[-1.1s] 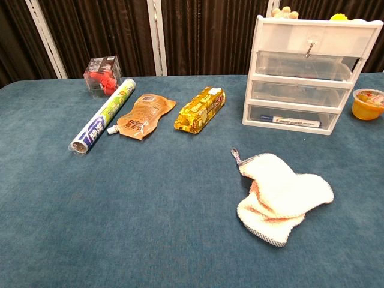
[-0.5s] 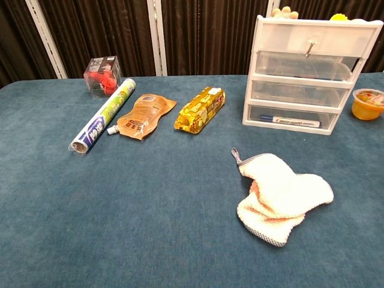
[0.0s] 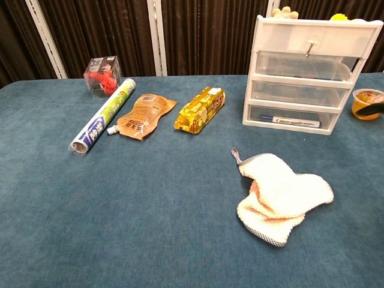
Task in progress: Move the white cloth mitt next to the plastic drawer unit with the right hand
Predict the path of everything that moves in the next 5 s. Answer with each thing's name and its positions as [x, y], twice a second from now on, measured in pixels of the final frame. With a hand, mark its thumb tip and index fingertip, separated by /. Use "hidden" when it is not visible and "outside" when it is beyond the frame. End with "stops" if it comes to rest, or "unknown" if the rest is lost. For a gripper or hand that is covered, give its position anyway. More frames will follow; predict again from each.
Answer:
white cloth mitt: [281, 196] [281, 196] [280, 197] [272, 200] [277, 137] [319, 78] [346, 61] [356, 63] [358, 67] [354, 72] [341, 86]
right robot hand: [383, 177]/[357, 112] [296, 223]/[279, 152] [265, 218]/[257, 160] [258, 196]/[257, 172] [267, 130]/[269, 106] [309, 68]/[317, 44] [338, 52]/[350, 28] [350, 55]/[362, 30] [351, 59]/[363, 34] [347, 64]/[359, 40] [334, 83]/[345, 53]

